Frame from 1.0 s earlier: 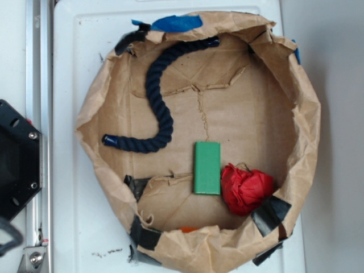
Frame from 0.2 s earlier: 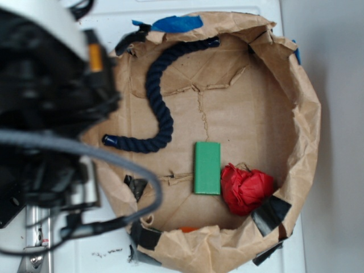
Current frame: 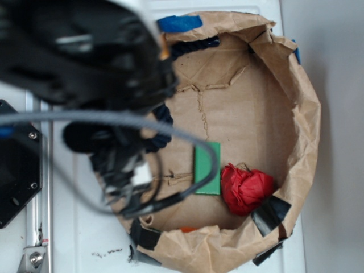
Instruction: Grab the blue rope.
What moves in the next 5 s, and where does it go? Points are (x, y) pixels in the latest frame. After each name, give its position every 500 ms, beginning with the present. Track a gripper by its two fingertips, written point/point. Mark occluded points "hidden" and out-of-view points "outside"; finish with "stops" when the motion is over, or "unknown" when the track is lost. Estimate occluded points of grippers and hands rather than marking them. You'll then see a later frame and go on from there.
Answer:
dark blue rope: (158, 98) (158, 98) (158, 98) (158, 98) (158, 98) (158, 98) (158, 98) (160, 95) (167, 89) (163, 92) (161, 92)
robot's right gripper: (111, 100)/(123, 182) (152, 100)/(189, 165) (151, 100)/(191, 160) (171, 112)/(210, 158) (163, 114)/(200, 154) (153, 118)/(188, 158) (147, 110)/(184, 147) (167, 104)/(198, 140) (176, 104)/(196, 128) (177, 105)/(196, 128) (163, 92)/(201, 125)

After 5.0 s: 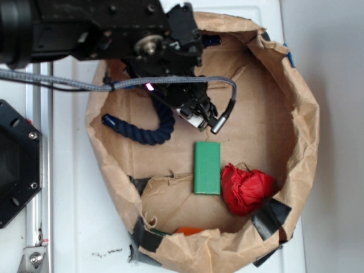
dark blue rope: (161, 92) (159, 93) (159, 93) (162, 92) (167, 89) (171, 86) (171, 86) (168, 89) (166, 92) (180, 83) (192, 72)
robot's right gripper: (163, 92)/(201, 125) (135, 108)/(178, 135) (141, 111)/(182, 138) (159, 106)/(196, 135) (164, 103)/(199, 133) (166, 99)/(202, 129) (169, 103)/(200, 127) (170, 111)/(190, 127) (168, 115)/(185, 129) (190, 104)/(202, 125) (206, 93)/(217, 120)

